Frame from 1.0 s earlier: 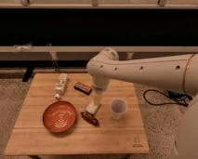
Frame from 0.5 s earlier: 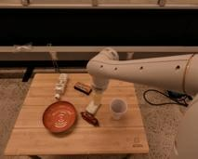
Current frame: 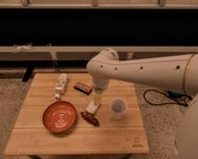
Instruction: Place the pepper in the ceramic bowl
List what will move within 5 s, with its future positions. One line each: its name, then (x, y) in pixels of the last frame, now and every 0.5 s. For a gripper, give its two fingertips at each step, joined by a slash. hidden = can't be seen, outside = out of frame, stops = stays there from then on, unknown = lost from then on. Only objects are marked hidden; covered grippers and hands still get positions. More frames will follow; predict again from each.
dark red pepper: (90, 119) (90, 119) (90, 119) (90, 119) (90, 119) (90, 119) (90, 119) (90, 119) (90, 119) (90, 119) (86, 122)
robot's right gripper: (96, 104)/(98, 83) (96, 104)/(98, 83) (96, 104)/(98, 83) (95, 104)/(97, 83) (92, 116)/(96, 94) (89, 130)/(93, 108) (90, 134)/(91, 113) (94, 132)/(97, 112) (93, 132)/(96, 113) (91, 131)/(93, 117) (91, 125)/(91, 122)

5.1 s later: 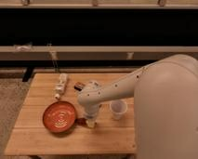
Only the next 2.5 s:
dark red pepper: (86, 122) (87, 115) (79, 109) (74, 111) (69, 114) (66, 116)
robot's right gripper: (90, 123)/(90, 122) (92, 115)/(92, 114) (86, 110)/(86, 108) (76, 120)/(76, 106) (69, 126)/(67, 103) (64, 123)/(61, 100)

